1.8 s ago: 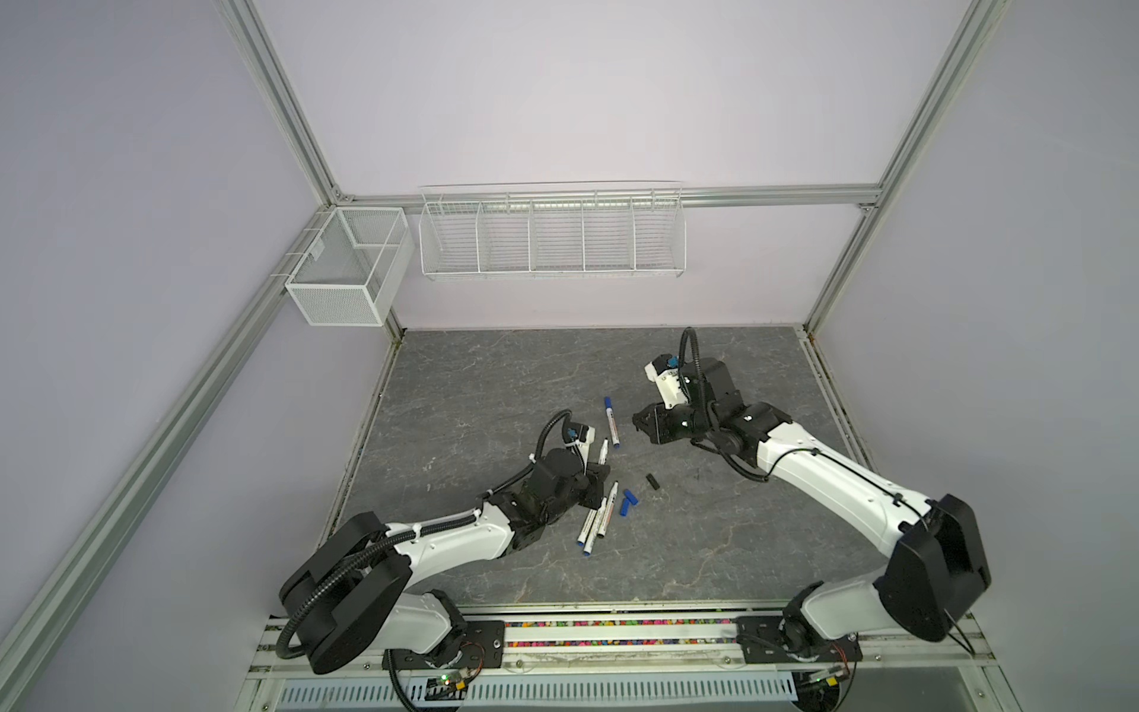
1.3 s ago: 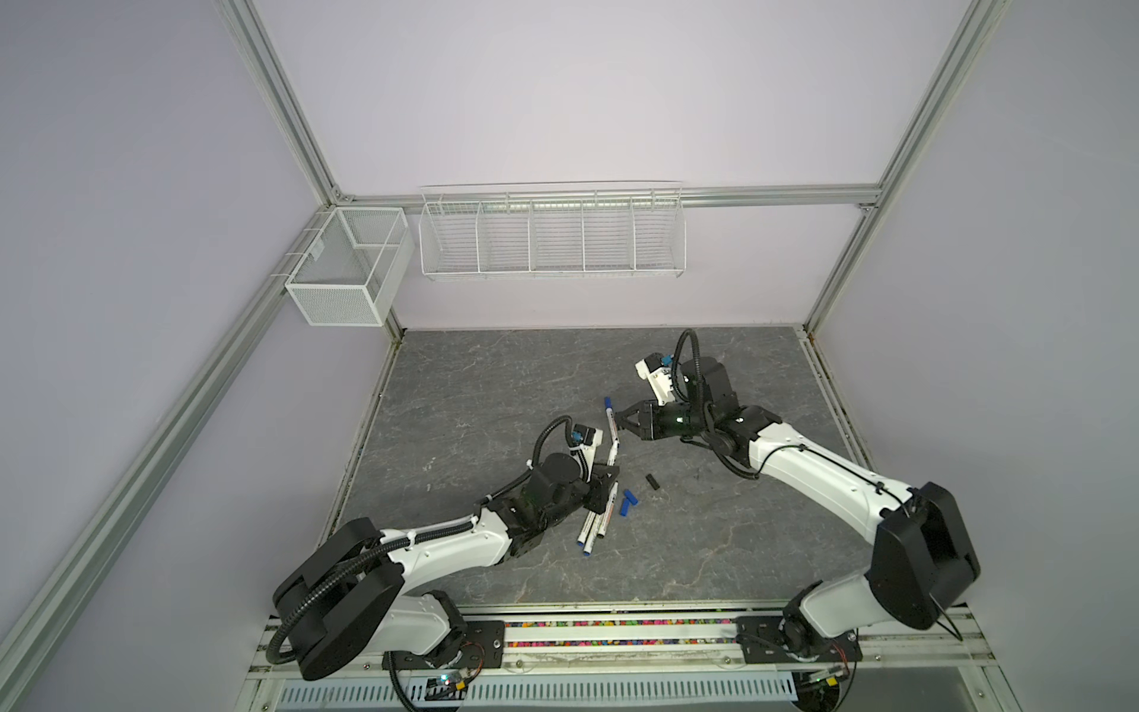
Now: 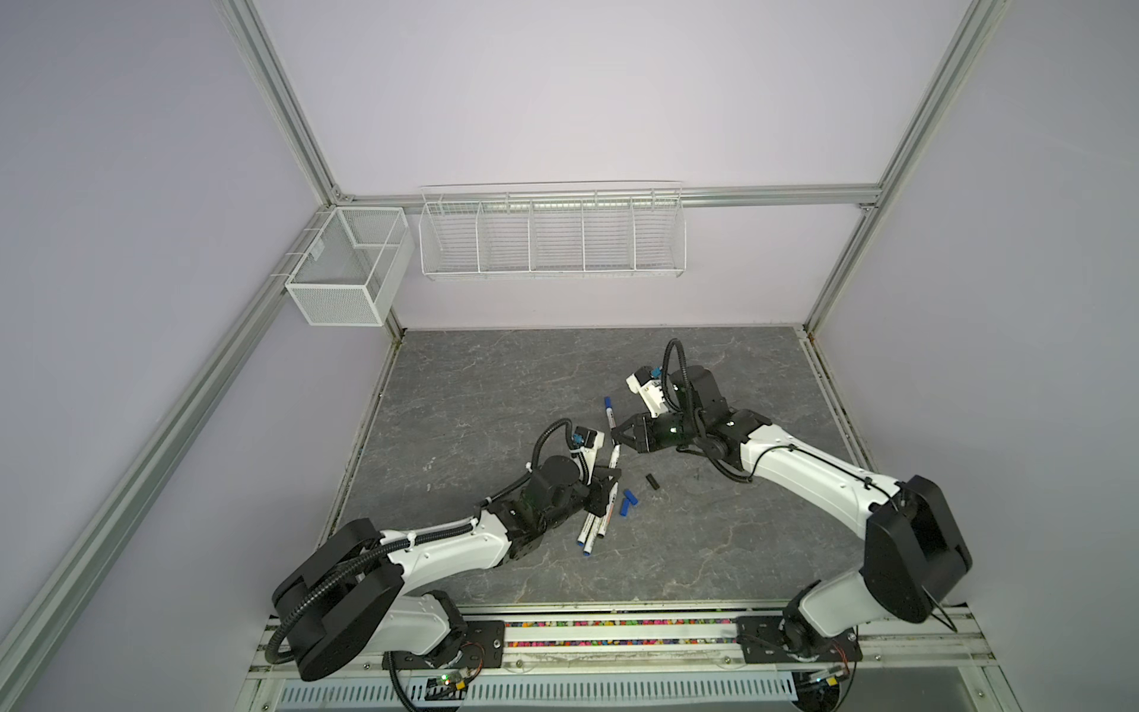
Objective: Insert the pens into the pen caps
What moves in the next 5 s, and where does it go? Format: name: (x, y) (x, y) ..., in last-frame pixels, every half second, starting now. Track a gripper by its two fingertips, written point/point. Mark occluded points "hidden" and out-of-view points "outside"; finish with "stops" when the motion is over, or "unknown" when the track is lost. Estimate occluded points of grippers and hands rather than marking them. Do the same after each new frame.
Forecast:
white pen with black tip: (610, 475) (615, 470) (620, 464) (619, 467) (616, 472) (617, 475) (618, 475) (608, 464) (601, 454) stops

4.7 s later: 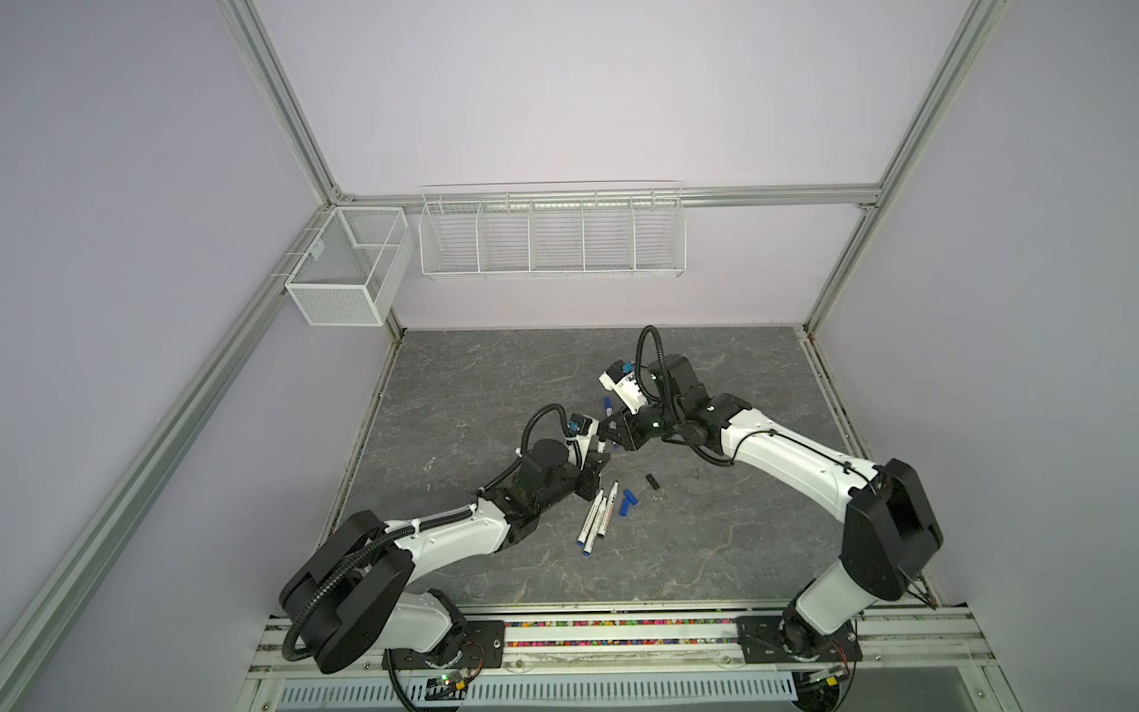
white pen with black tip: (598, 454) (600, 454) (598, 450) (594, 422) (602, 424) (609, 429) stops
black pen cap: (602, 431) (605, 429) (600, 423) (588, 397) (595, 399) (604, 407) (609, 410) stops
left gripper: (593, 454)/(605, 457) (594, 452)/(607, 456) (594, 449)/(607, 451) (588, 424)/(601, 424) (595, 423)/(607, 423) (597, 444)/(609, 444) (591, 485)/(604, 487) (585, 512)/(600, 515) (581, 518)/(596, 522) (577, 522)/(591, 526) (574, 523)/(588, 526)
right gripper: (600, 425)/(602, 436) (602, 422)/(603, 433) (622, 434)/(625, 445) (647, 435)/(650, 444) (652, 443)/(654, 452) stops

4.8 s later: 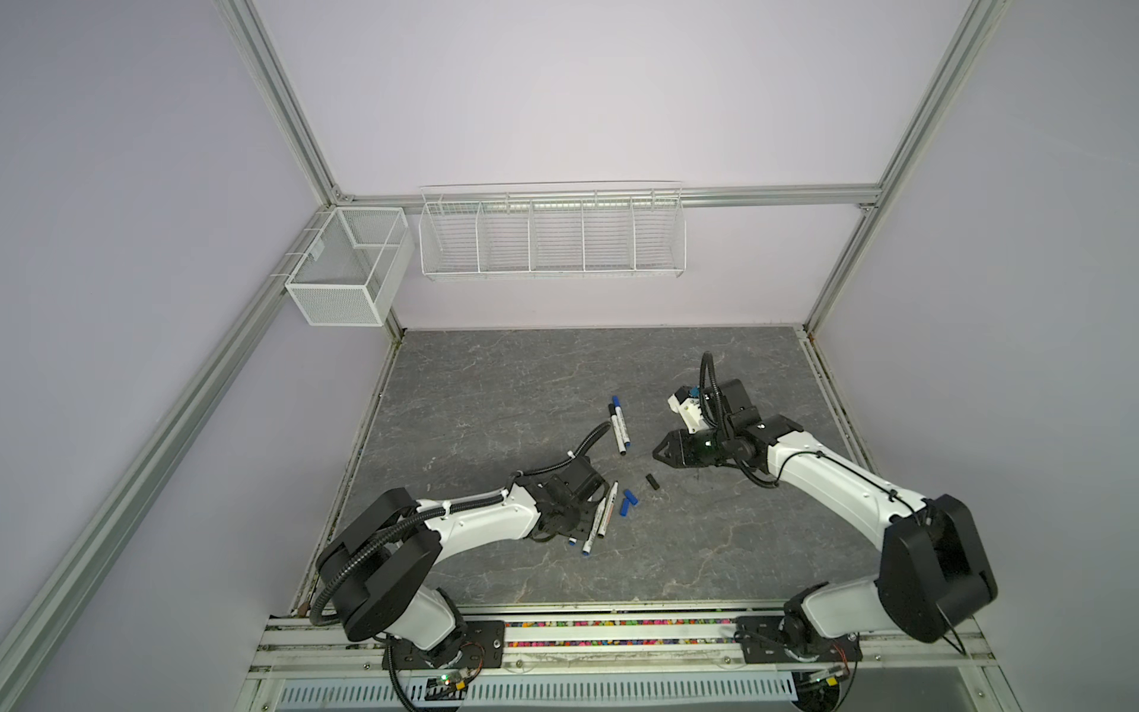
white pen with blue tip: (586, 516) (584, 514) (594, 480) (596, 476) (596, 478) (596, 482) (580, 471) (574, 469) (571, 471) stops
left gripper: (575, 523)/(589, 527) (573, 522)/(586, 525) (586, 487)/(599, 491) (591, 478)/(603, 481) (591, 477)/(603, 481) (591, 480)/(603, 483) (575, 478)/(588, 480) (569, 478)/(581, 480) (565, 480)/(578, 482) stops
right gripper: (653, 449)/(655, 457) (653, 449)/(655, 457) (623, 452)/(625, 460) (600, 448)/(602, 458) (595, 450)/(598, 460) (596, 450)/(599, 461) (613, 470)/(620, 480) (620, 484)/(629, 492) (622, 494)/(633, 502) (623, 501)/(634, 507) (631, 493)/(640, 499)

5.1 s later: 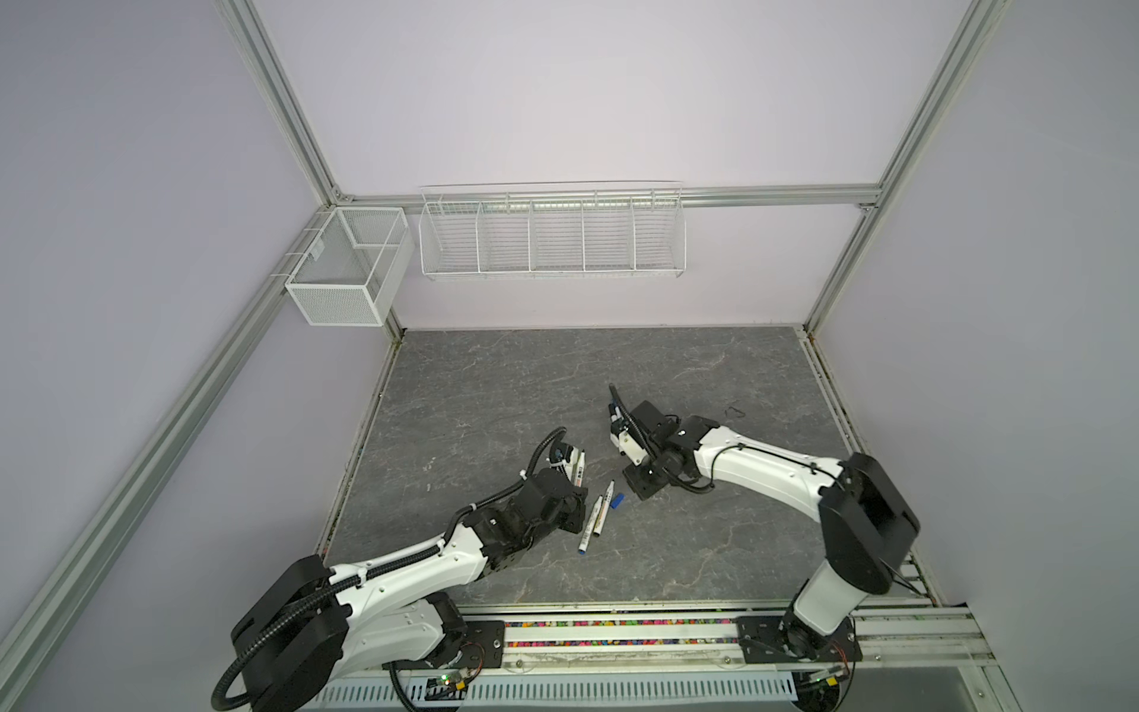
white pen with blue tip: (577, 481) (591, 482) (593, 482) (593, 481) (593, 479) (593, 475) (607, 450) (613, 434) (612, 452) (609, 465) (603, 466)
blue pen cap: hidden (612, 436) (600, 443) (598, 442) (594, 438) (596, 440) (609, 417) (616, 405) (616, 425) (615, 438) (609, 438)
left gripper: (571, 488)/(584, 491) (584, 491)/(596, 495) (586, 491)/(598, 495) (586, 490)/(598, 494) (586, 488)/(598, 491) (586, 484)/(598, 488) (602, 456)/(614, 457) (606, 445)/(618, 449) (605, 462)/(617, 466) (602, 473)/(615, 476) (596, 475)/(608, 478)
right gripper: (634, 490)/(643, 497) (610, 433)/(612, 443) (598, 440)/(600, 450) (597, 438)/(598, 449) (594, 434)/(594, 445) (596, 434)/(596, 445) (607, 411)/(607, 422) (614, 422)/(616, 435) (618, 419)/(622, 432) (614, 421)/(618, 432) (605, 426)/(609, 436)

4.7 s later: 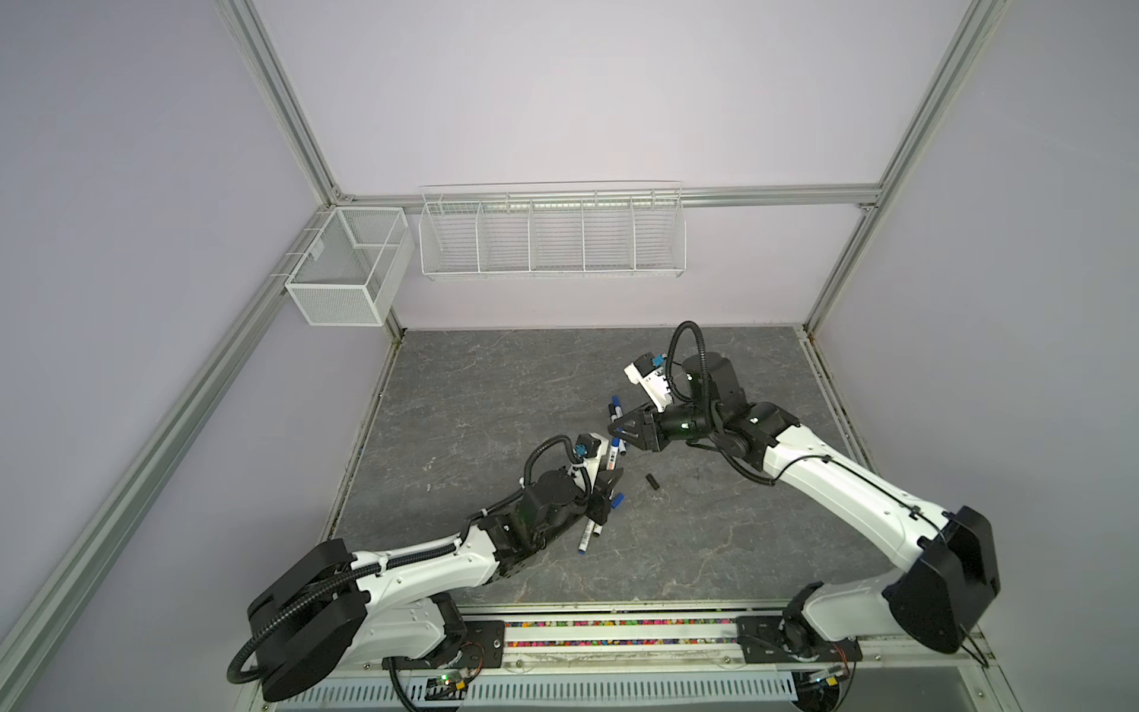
white pen with blue tip: (609, 466) (599, 466) (593, 465) (595, 463) (597, 461) (604, 456) (618, 449) (618, 434) (616, 431) (628, 429) (637, 428)
blue pen cap: (614, 440) (605, 437) (600, 436) (601, 434) (603, 433) (608, 430) (621, 424) (621, 409) (620, 405) (629, 404) (635, 405)
left gripper: (602, 473)/(614, 477) (592, 476)/(604, 479) (586, 476)/(599, 479) (588, 472)/(600, 476) (590, 468)/(602, 472) (596, 464)/(608, 468) (609, 459)/(621, 463) (610, 449)/(623, 452) (607, 443)/(624, 449) (594, 458)/(616, 463) (577, 485)/(600, 486)
right gripper: (610, 424)/(614, 434) (601, 427)/(605, 438) (596, 429)/(600, 439) (597, 427)/(601, 439) (598, 426)/(601, 438) (605, 428)/(609, 441) (621, 434)/(626, 449) (618, 429)/(623, 441) (615, 425)/(619, 435) (625, 422)/(631, 429) (632, 419)/(641, 425)

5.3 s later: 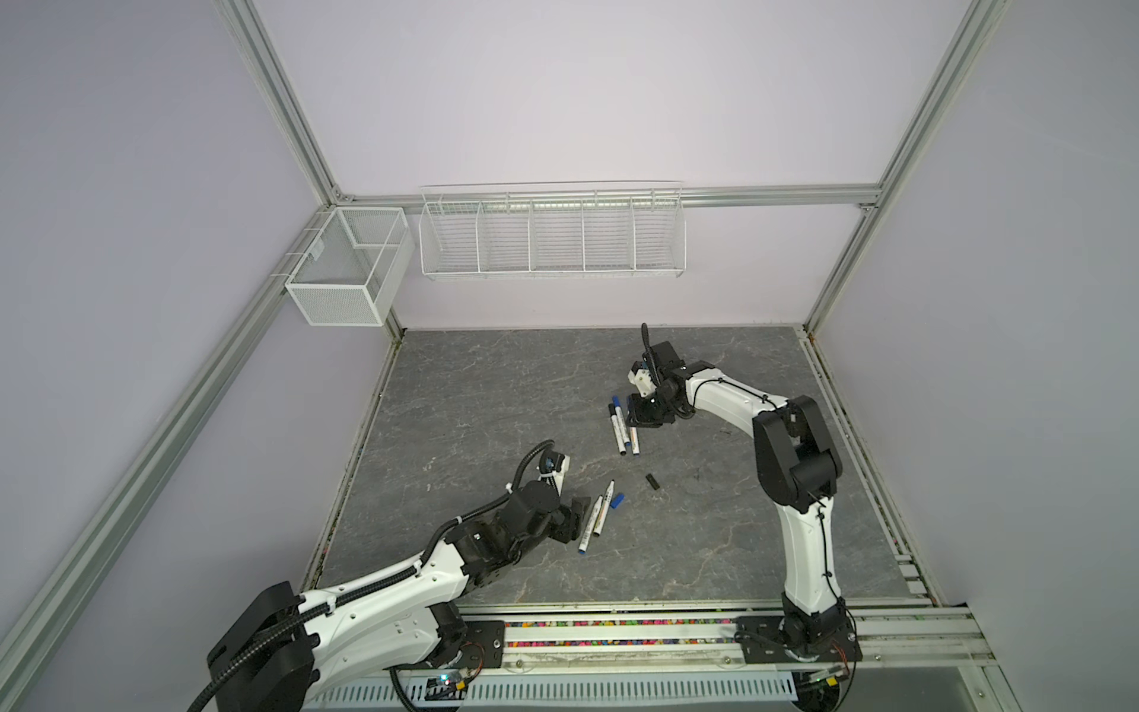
white pen with dark tip: (591, 523) (591, 523) hidden hidden hidden hidden (586, 463) stops
left gripper: (568, 498)/(589, 500) (568, 509)/(587, 511) (572, 522)/(590, 525) (577, 536)/(592, 540) (580, 540)/(594, 545) (577, 506)/(590, 509) (578, 477)/(591, 479) (587, 473)/(600, 475) stops
right gripper: (626, 418)/(635, 424) (625, 418)/(635, 424) (631, 424)/(640, 430) (637, 430)/(646, 436) (641, 434)/(648, 442) (635, 434)/(641, 443) (605, 443)/(609, 452) (594, 443)/(598, 454) stops

